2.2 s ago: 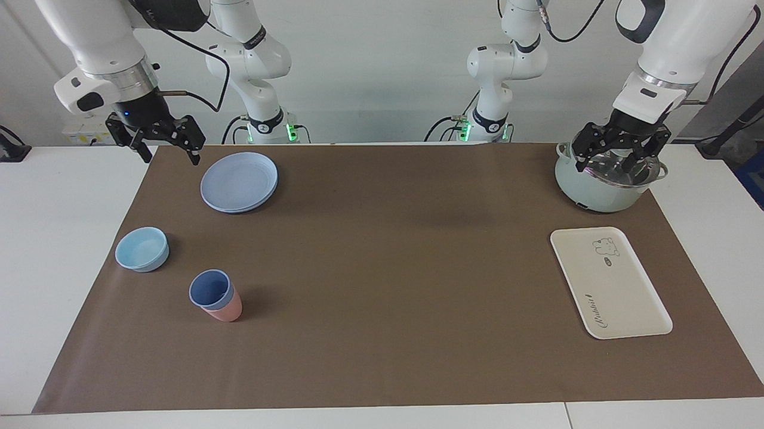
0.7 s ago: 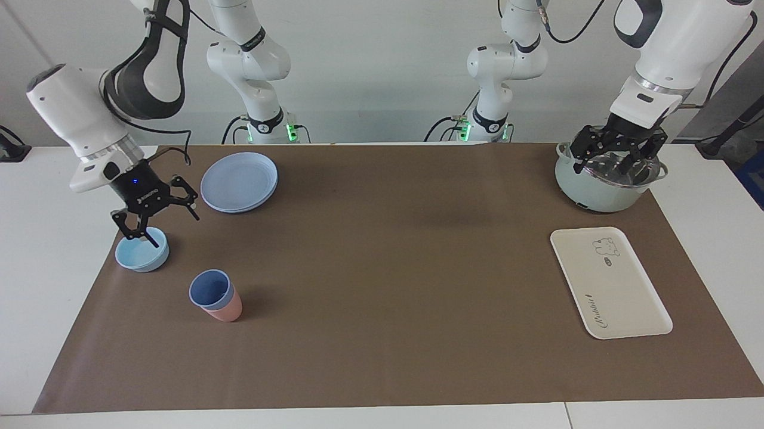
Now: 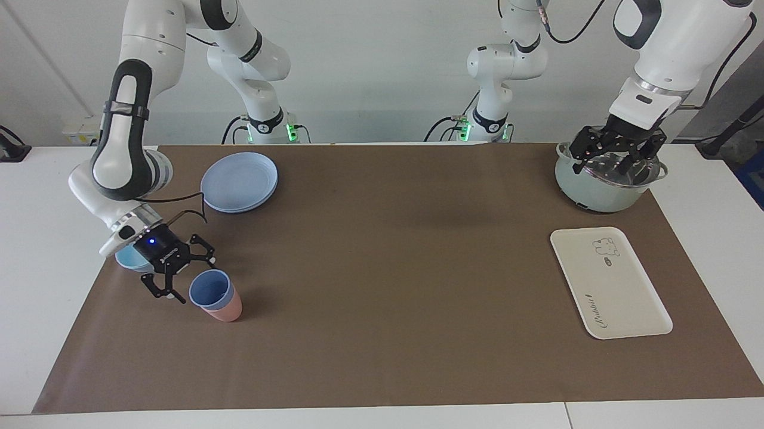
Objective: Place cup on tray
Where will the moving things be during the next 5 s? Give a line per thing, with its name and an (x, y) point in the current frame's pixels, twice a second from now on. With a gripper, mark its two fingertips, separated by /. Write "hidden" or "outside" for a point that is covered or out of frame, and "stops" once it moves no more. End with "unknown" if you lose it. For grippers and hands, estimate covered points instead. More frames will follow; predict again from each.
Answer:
blue cup: (215, 294) (217, 295) (220, 294) (222, 291) (224, 266) (247, 228) (285, 202) (307, 196) (311, 196) (312, 194) (351, 210)
pink cup: (220, 300) (222, 301) (224, 301) (226, 298) (224, 273) (240, 232) (272, 205) (290, 200) stops
robot's left gripper: (579, 170)/(621, 171) (579, 170)/(621, 171) (579, 170)/(621, 171) (578, 170)/(620, 171) (567, 173)/(608, 175) (492, 186)/(519, 190) (391, 208)/(409, 213) (330, 192)/(347, 197) (325, 189)/(333, 191) (331, 193)/(334, 194) (350, 194)/(352, 195)
robot's right gripper: (186, 301)/(218, 274) (202, 311)/(233, 283) (212, 314)/(243, 287) (212, 316)/(241, 293) (206, 289)/(236, 264) (232, 250)/(261, 226) (268, 218)/(294, 196) (294, 214)/(315, 193) stops

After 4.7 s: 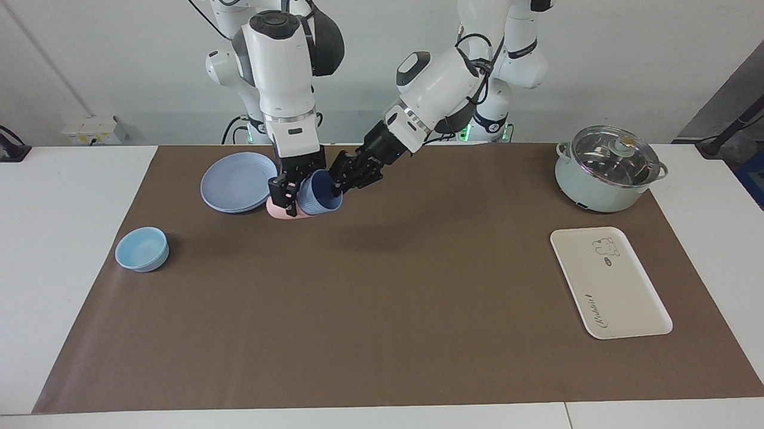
blue cup: (313, 194) (379, 221) (477, 246) (589, 258) (627, 259) (629, 270) (631, 276) stops
pink cup: (294, 200) (287, 203) (261, 217) (223, 247) (214, 273) (214, 282) (218, 286) stops
robot's left gripper: (332, 194)/(335, 195) (379, 204)/(381, 204) (502, 248)/(505, 247) (627, 250)/(630, 251) (645, 254)/(648, 254) (649, 266)/(652, 265) (651, 268)/(655, 268) (641, 264)/(670, 263) (615, 237)/(655, 240) (573, 192)/(619, 198) (583, 170)/(628, 174)
robot's right gripper: (292, 215)/(314, 193) (291, 216)/(313, 194) (255, 231)/(284, 209) (204, 264)/(238, 239) (204, 288)/(235, 266) (199, 296)/(229, 276) (205, 297)/(235, 278) (198, 298)/(233, 276) (194, 281)/(234, 261) (180, 270)/(220, 245) (180, 270)/(220, 245)

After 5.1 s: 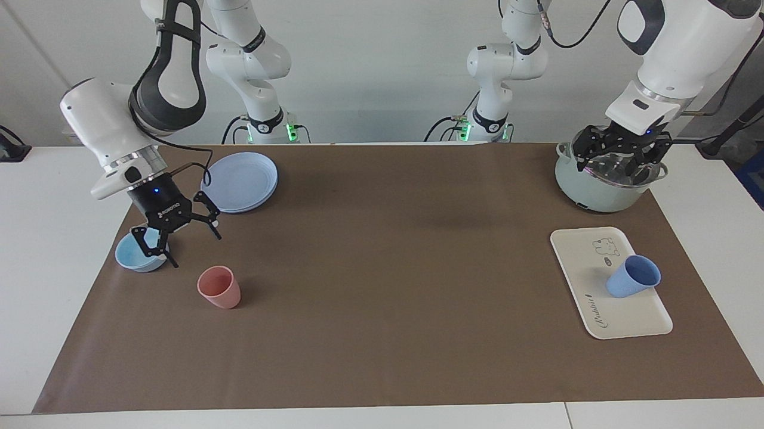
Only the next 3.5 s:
robot's left gripper: (583, 168)/(627, 172) (582, 165)/(626, 168) (587, 177)/(630, 179) (584, 181)/(625, 180) (582, 184)/(622, 182) (578, 182)/(619, 181) (577, 178)/(618, 179) (580, 174)/(621, 174)
robot's right gripper: (180, 270)/(220, 245) (179, 266)/(218, 241) (167, 253)/(209, 229) (143, 223)/(189, 204) (141, 173)/(189, 173) (149, 155)/(193, 157) (152, 154)/(197, 153) (151, 154)/(197, 153)

